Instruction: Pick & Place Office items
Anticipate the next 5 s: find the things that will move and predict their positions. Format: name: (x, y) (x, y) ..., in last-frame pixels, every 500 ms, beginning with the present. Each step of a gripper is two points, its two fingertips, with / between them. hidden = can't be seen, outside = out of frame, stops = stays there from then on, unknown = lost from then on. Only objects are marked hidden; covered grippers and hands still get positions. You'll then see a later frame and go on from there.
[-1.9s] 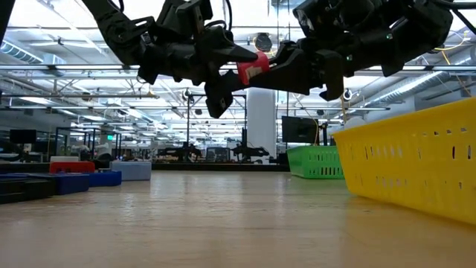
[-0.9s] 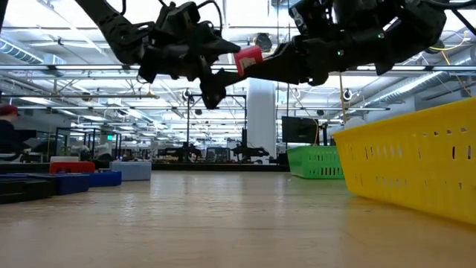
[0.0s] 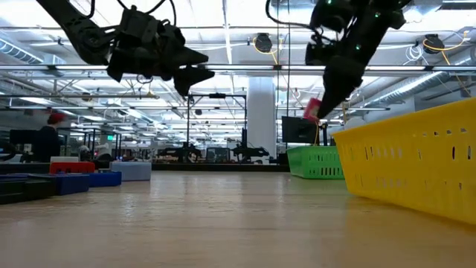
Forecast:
small red box with label: (314, 111) (324, 134) (327, 144) hidden hidden hidden hidden hidden hidden hidden hidden
robot's left gripper: (214, 73)/(207, 59) (214, 77)/(209, 64) (214, 79)/(209, 65) (213, 82)/(208, 68) (213, 82)/(208, 68) (213, 82)/(208, 68) (212, 82)/(208, 68) (191, 40)/(181, 17) (122, 78)/(115, 58) (76, 123)/(69, 112) (60, 155)/(65, 154)
robot's right gripper: (325, 111)/(326, 112) (345, 140)/(343, 139) (341, 144)/(339, 142) (341, 141)/(339, 139) (324, 96)/(325, 98) (293, 77)/(296, 82) (291, 65)/(292, 73) stops

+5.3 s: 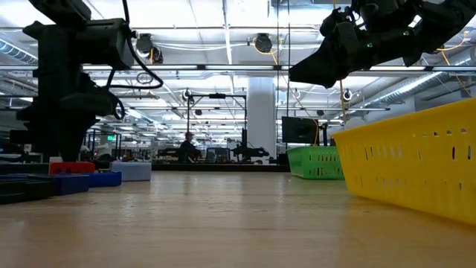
small yellow and white item: (64, 164) (64, 164) (64, 164) (79, 158) (116, 142) (153, 126) (187, 116) (217, 115) (236, 112) (240, 108) (243, 104)
robot's left gripper: (51, 165)/(66, 166) (44, 168)/(62, 169) (45, 168)/(67, 169) (46, 167)/(71, 168) (67, 166)/(78, 166) (148, 135)/(155, 129) (197, 109)/(202, 102) (224, 110)/(228, 101) (240, 115)/(246, 107) (244, 103)/(251, 95) (244, 103)/(251, 95)
robot's right gripper: (293, 68)/(293, 74) (293, 68)/(292, 73) (292, 67)/(292, 73) (292, 67)/(292, 73) (292, 66)/(292, 72) (292, 66)/(292, 72) (292, 66)/(292, 72) (289, 61)/(290, 69) (275, 89)/(276, 89) (263, 102)/(269, 98) (249, 101)/(255, 96)

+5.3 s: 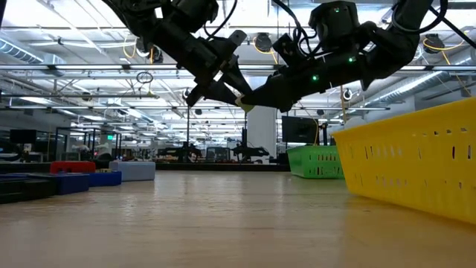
small yellow and white item: (245, 102) (261, 99) (277, 97) hidden hidden hidden hidden hidden hidden hidden hidden
robot's left gripper: (244, 102)/(252, 94) (246, 99)/(256, 88) (225, 56)/(230, 44) (213, 75)/(215, 62) (213, 74)/(215, 62) (213, 75)/(216, 60) (213, 76)/(216, 59) (185, 119)/(188, 101) (139, 150)/(146, 144) (125, 179)/(132, 178) (124, 179)/(127, 180)
robot's right gripper: (250, 99)/(254, 97) (252, 105)/(255, 103) (274, 86)/(278, 87) (308, 119)/(311, 120) (307, 138)/(311, 139) (301, 133)/(309, 135) (293, 88)/(292, 98) (301, 43)/(296, 56) (301, 52)/(296, 64) stops

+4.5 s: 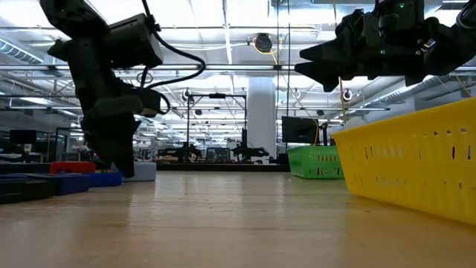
white power adapter: (135, 171) (133, 171) (140, 168) (161, 140) (176, 115) (187, 98) (192, 91) (197, 90) (208, 88) (233, 80) (263, 78)
robot's left gripper: (125, 179)/(132, 178) (124, 179)/(127, 180) (132, 174)/(134, 177) (155, 144)/(156, 145) (175, 114)/(173, 124) (186, 97)/(184, 110) (196, 87)/(195, 100) (196, 86)/(195, 100) (196, 81)/(199, 92) (166, 76)/(166, 72) (139, 76)/(139, 64)
robot's right gripper: (301, 52)/(296, 64) (301, 55)/(297, 67) (301, 57)/(297, 68) (296, 64)/(295, 75) (259, 81)/(262, 91) (217, 89)/(222, 104) (207, 75)/(211, 91) (208, 82)/(211, 92) (212, 88)/(214, 95) (227, 79)/(228, 85) (268, 72)/(269, 77)

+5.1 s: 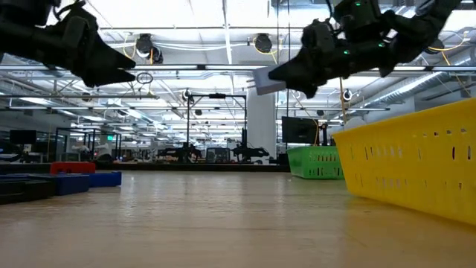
white power adapter: (270, 80) (281, 82) (297, 78) (306, 90) (316, 112) (320, 127) (317, 130) (318, 130) (315, 132) (312, 140) (310, 145)
robot's left gripper: (136, 77)/(136, 64) (128, 83)/(126, 65) (128, 86)/(127, 69) stops
robot's right gripper: (275, 73)/(275, 79) (285, 76)/(285, 81) (299, 71)/(300, 76) (309, 83)/(311, 85) (318, 105)/(322, 105) (322, 119)/(325, 118) (320, 123)/(323, 121) (320, 123)/(323, 120) (318, 124)/(320, 123) (315, 132)/(317, 131) (315, 139)/(317, 138)

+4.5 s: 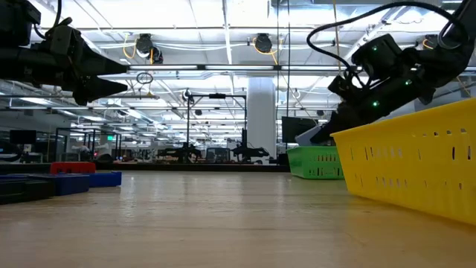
white power adapter: (312, 140) (310, 145) (308, 149) stops
red plastic block with slots: (72, 170) (72, 170) (72, 170) (72, 170) (72, 170) (72, 170) (72, 170) (74, 171) (89, 171) (112, 171) (111, 170)
robot's left gripper: (128, 87)/(127, 70) (128, 87)/(127, 70) (128, 87)/(127, 70) (128, 87)/(127, 70) (128, 87)/(127, 70) (129, 78)/(127, 54) (129, 93)/(121, 60) (87, 153)/(76, 124) (52, 176)/(58, 156) (107, 162)/(115, 158) (94, 138)/(119, 135)
robot's right gripper: (315, 132)/(317, 131) (315, 139)/(317, 138) (312, 136)/(315, 135) (296, 98)/(297, 104) (306, 60)/(297, 74) (306, 61)/(297, 75) (306, 61)/(297, 75) (303, 64)/(296, 77) stops

